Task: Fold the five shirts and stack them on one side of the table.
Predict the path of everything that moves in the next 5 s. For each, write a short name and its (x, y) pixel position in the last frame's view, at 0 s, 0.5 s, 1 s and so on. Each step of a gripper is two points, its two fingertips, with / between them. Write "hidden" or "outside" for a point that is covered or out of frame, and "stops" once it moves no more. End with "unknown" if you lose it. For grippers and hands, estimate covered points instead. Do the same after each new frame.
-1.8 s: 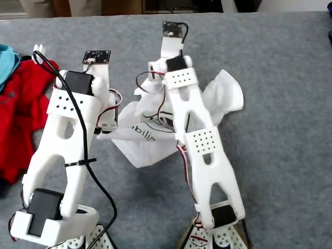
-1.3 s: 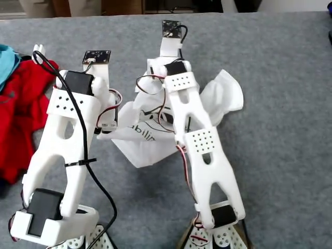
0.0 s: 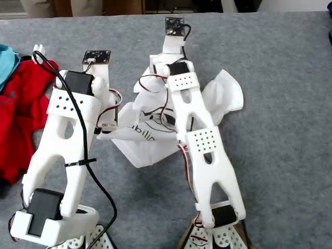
left gripper: (102, 132)/(106, 132) (102, 132)/(106, 132) (102, 132)/(106, 132) (102, 132)/(106, 132) (102, 132)/(106, 132) (102, 132)/(106, 132) (102, 132)/(106, 132) (102, 132)/(106, 132) (102, 132)/(106, 132) (102, 132)/(106, 132) (94, 131)/(98, 131)
right gripper: (166, 73)/(161, 73) (163, 73)/(159, 73) (166, 58)/(161, 58) (185, 69)/(177, 69) (197, 83)/(182, 80) (189, 90)/(175, 90) (183, 86)/(168, 87) (183, 80)/(168, 78) (178, 87)/(164, 85) (169, 87)/(156, 86) (167, 91)/(153, 91)

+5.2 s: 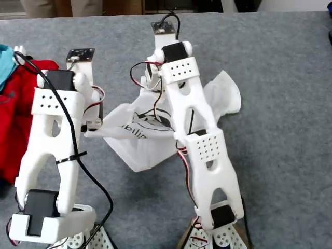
white printed T-shirt: (165, 117) (165, 117) (165, 117) (164, 116) (164, 107) (168, 103) (171, 98) (174, 93) (165, 99) (156, 105) (153, 109)
left gripper: (88, 130)/(93, 130) (87, 130)/(92, 130) (87, 130)/(92, 130) (86, 128)/(91, 128) (83, 119)/(88, 119) (62, 93)/(66, 93) (40, 68)/(45, 67) (19, 43)/(24, 40) (39, 55)/(44, 53) (59, 68)/(64, 66) (70, 87)/(75, 86)
right gripper: (167, 94)/(152, 94) (175, 86)/(160, 87) (180, 86)/(167, 85) (177, 79)/(172, 79) (181, 46)/(175, 46) outside outside outside outside (253, 32)/(234, 27) (229, 38)/(210, 34)

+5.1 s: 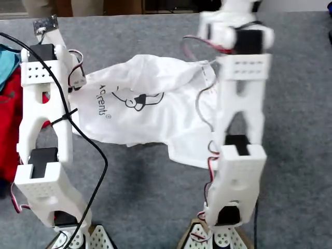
white printed T-shirt: (154, 109) (154, 109) (154, 109) (154, 109) (154, 109) (154, 109) (154, 109) (154, 109) (154, 109) (156, 108) (160, 98)
left gripper: (71, 91)/(76, 90) (72, 96)/(77, 95) (73, 100)/(78, 99) (74, 101)/(78, 100) (74, 101)/(78, 100) (74, 101)/(78, 100) (74, 101)/(78, 100) (74, 101)/(78, 100) (74, 104)/(78, 103) (70, 102)/(75, 101) (64, 90)/(68, 88)
right gripper: (220, 39)/(201, 36) (168, 54)/(146, 50) (157, 64)/(136, 59) (152, 76)/(132, 72) (151, 81)/(132, 77) (152, 81)/(134, 77) (155, 82)/(138, 79) (157, 85)/(151, 83) (157, 85)/(153, 83) (175, 57)/(171, 56) (217, 25)/(212, 24)

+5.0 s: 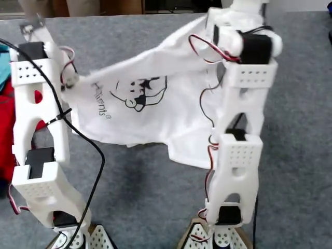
white printed T-shirt: (160, 98) (165, 87) (168, 79) (165, 83) (161, 88) (161, 99) (160, 113) (159, 118) (160, 119) (160, 122) (160, 124)
left gripper: (64, 90)/(68, 88) outside outside outside (64, 75)/(68, 73) (68, 92)/(72, 90) (74, 115)/(78, 114) (76, 127)/(81, 126) (77, 136)/(82, 135) (78, 143)/(85, 143) (87, 117)/(101, 115)
right gripper: (217, 25)/(212, 24) outside outside outside (222, 6)/(217, 5) (223, 24)/(218, 23) (223, 62)/(218, 61) (222, 96)/(218, 95) (222, 127)/(218, 125) (225, 154)/(217, 151) (234, 129)/(219, 124)

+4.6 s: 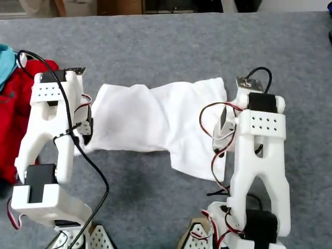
left gripper: (78, 144)/(86, 144) (89, 110)/(104, 108) (96, 95)/(114, 92) (98, 97)/(108, 96) (98, 101)/(102, 101) (97, 105)/(101, 104) (85, 105)/(89, 104) (76, 109)/(81, 108) (67, 113)/(72, 112) (72, 105)/(84, 103) (82, 101)/(91, 99)
right gripper: (228, 156)/(217, 154) (236, 122)/(219, 117) (234, 102)/(217, 94) (227, 97)/(212, 88) (220, 94)/(207, 87) (212, 91)/(206, 89) (219, 88)/(215, 86) (221, 84)/(217, 82) (223, 80)/(219, 78) (227, 75)/(221, 72) (234, 73)/(226, 67)

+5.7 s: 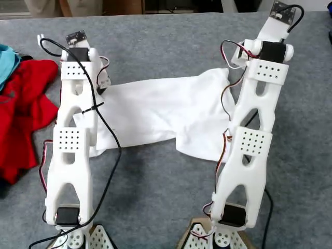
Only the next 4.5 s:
white printed T-shirt: (161, 114) (148, 111) (145, 115) stops
left gripper: (96, 95)/(101, 94) (73, 89)/(77, 88) (61, 107)/(69, 105) (65, 105)/(84, 98) (61, 108)/(74, 102) (50, 148)/(62, 144) (33, 181)/(42, 178) (28, 193)/(34, 189) (32, 191)/(39, 186) (33, 189)/(39, 185)
right gripper: (245, 69)/(232, 61) (245, 70)/(231, 62) (242, 70)/(228, 63) (237, 71)/(224, 66) (234, 85)/(224, 86) (213, 124)/(209, 133) (198, 144)/(197, 158) (191, 147)/(190, 164) (188, 148)/(188, 166) (189, 147)/(189, 163)

